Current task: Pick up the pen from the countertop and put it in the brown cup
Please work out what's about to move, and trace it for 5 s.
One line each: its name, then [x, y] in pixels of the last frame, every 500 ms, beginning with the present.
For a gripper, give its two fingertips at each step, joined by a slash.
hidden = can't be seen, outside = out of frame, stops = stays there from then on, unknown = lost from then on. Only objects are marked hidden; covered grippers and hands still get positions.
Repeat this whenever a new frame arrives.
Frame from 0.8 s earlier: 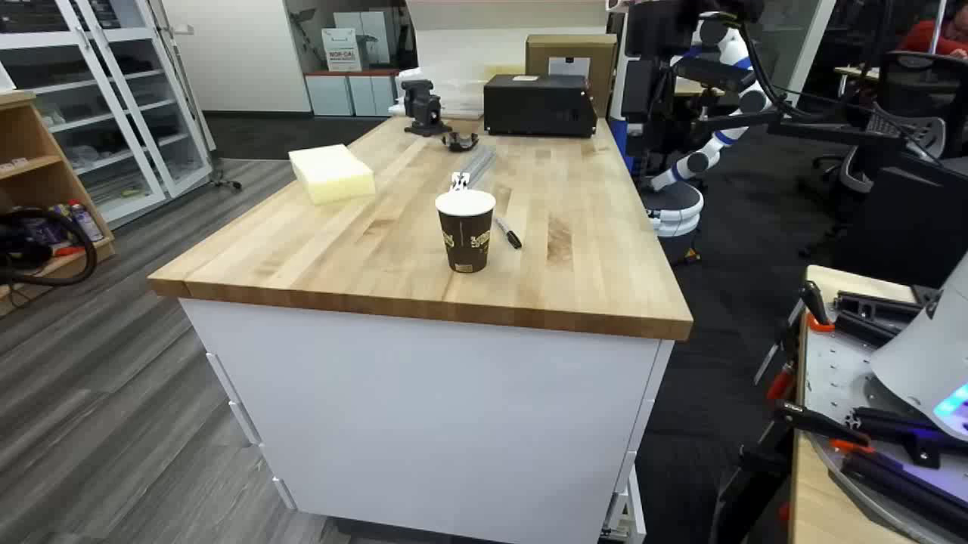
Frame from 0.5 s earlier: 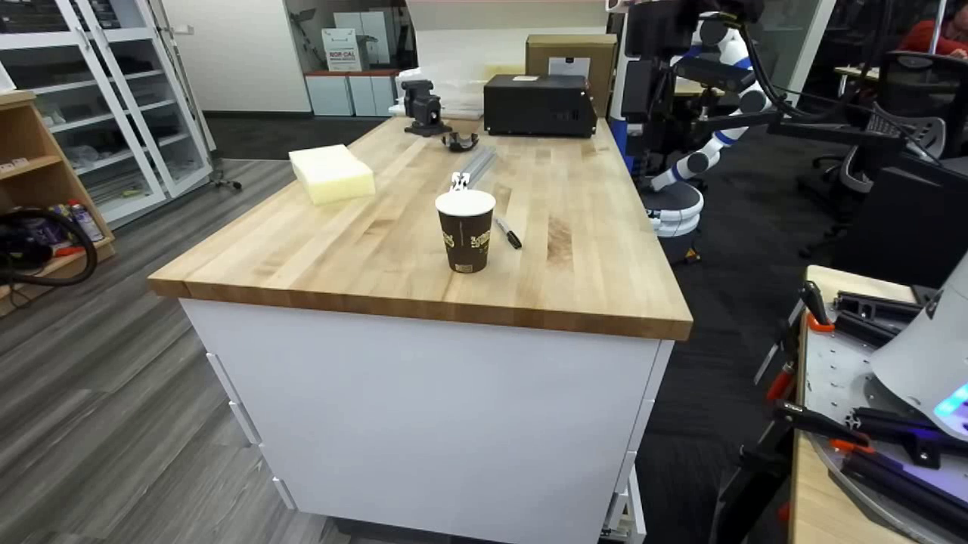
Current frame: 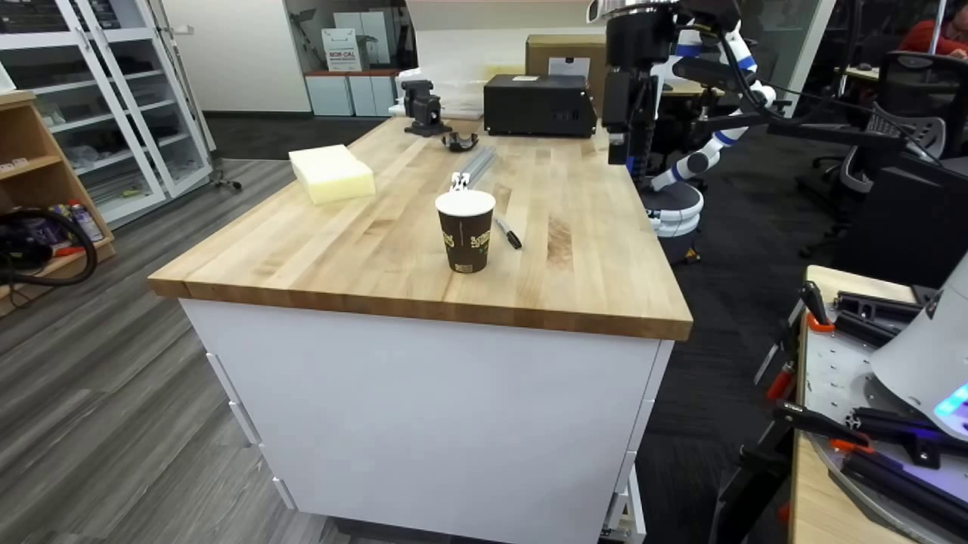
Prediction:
gripper: [635, 156]/[617, 164] [568, 170]/[533, 184] [553, 170]/[506, 188] [550, 195]/[502, 212] [542, 172]/[494, 185] [529, 159]/[481, 165] [528, 198]/[481, 202] [534, 221]/[489, 230] [541, 212]/[498, 222] [540, 216]/[497, 227] [528, 222]/[498, 229]

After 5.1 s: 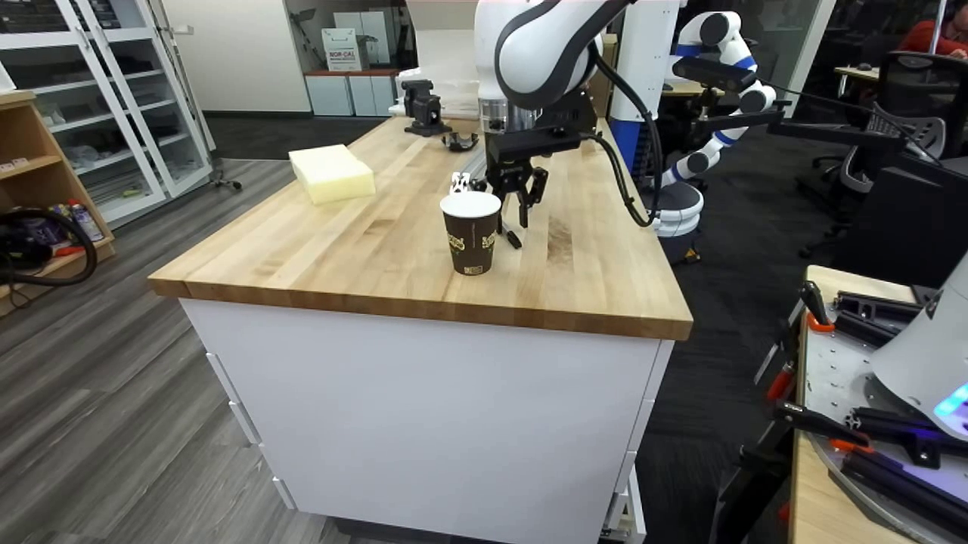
grey pen with black cap: [505, 230] [507, 228] [513, 212] [508, 175] [475, 151] [467, 138] [458, 125] [448, 133] [443, 139] [439, 145] [439, 152]
gripper: [523, 225]/[499, 230] [509, 228]/[503, 229] [517, 216]/[511, 217] [515, 180]/[509, 182] [476, 152]/[470, 153] [455, 144]/[450, 145] [457, 123]/[452, 124] [445, 132]/[440, 133] [437, 136]/[432, 136] [437, 147]/[432, 148] [434, 148]/[429, 149]

